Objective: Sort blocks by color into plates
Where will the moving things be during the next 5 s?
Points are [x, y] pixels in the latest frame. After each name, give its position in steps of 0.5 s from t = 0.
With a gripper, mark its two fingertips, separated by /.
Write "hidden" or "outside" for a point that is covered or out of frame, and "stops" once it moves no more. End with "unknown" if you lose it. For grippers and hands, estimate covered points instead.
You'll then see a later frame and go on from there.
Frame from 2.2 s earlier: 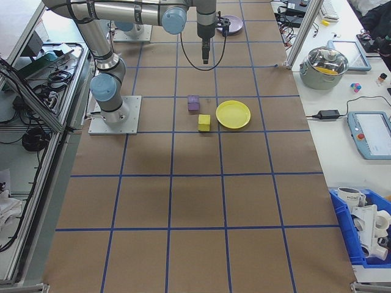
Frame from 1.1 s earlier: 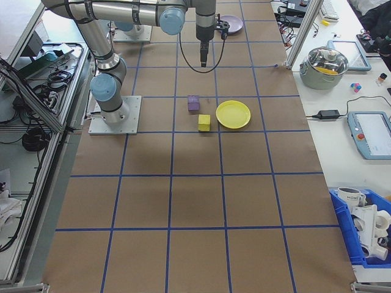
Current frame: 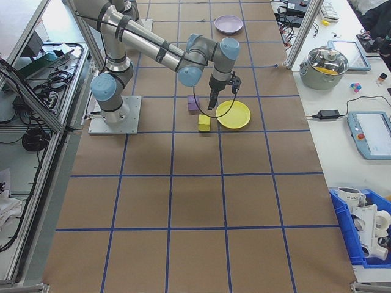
yellow block: [204, 123] [204, 123] [204, 123] [206, 121] [211, 116] [216, 111] [223, 110] [230, 111] [234, 113] stops
robot's right gripper: [212, 97]/[210, 110] [209, 108]/[207, 121] [208, 114]/[206, 126] [204, 123]/[204, 125] [205, 123]/[205, 123] [213, 115]/[213, 115] [229, 108]/[229, 108] [234, 104]/[236, 114] [233, 103]/[236, 117] [227, 96]/[230, 109] [206, 87]/[207, 101]

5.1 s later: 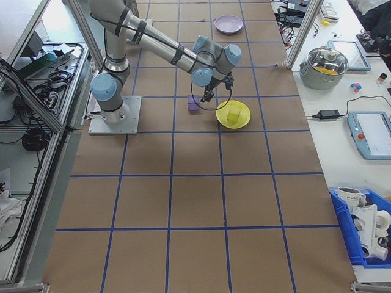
purple block: [194, 103] [194, 103] [194, 103] [194, 103] [194, 103] [198, 89] [203, 72] [207, 55] [204, 50] [200, 46] [199, 50]
robot's right gripper: [202, 88]/[202, 101] [197, 91]/[197, 104] [195, 94]/[195, 107] [190, 100]/[190, 105] [190, 102]/[190, 102] [200, 95]/[200, 95] [210, 79]/[210, 79] [206, 56]/[206, 56] [200, 47]/[200, 47] [200, 41]/[199, 51] [199, 39]/[199, 50]

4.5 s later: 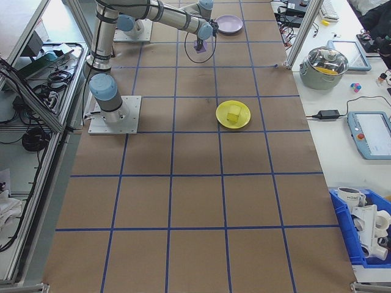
robot's left gripper: outside outside outside outside outside [209, 15]/[209, 23] [208, 31]/[207, 39] [205, 39]/[204, 47] [203, 42]/[202, 50] [200, 45]/[200, 53] [199, 52]/[199, 53]
robot's right gripper: [200, 41]/[199, 51] [199, 39]/[199, 50] [203, 37]/[202, 49] [215, 48]/[215, 59] [213, 54]/[214, 65] [205, 46]/[208, 57] [209, 46]/[212, 58] [211, 46]/[213, 57] [209, 44]/[211, 56] stops

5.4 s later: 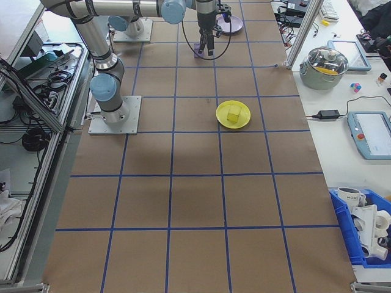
purple block: [199, 50] [207, 36] [215, 23] [221, 21] [228, 20] stops
robot's left gripper: [200, 53]/[200, 53] [205, 46]/[205, 46] [217, 24]/[217, 24] [228, 14]/[228, 14] [231, 19]/[231, 19] [231, 17]/[231, 24] [231, 13]/[231, 21] [230, 3]/[231, 11] outside outside outside

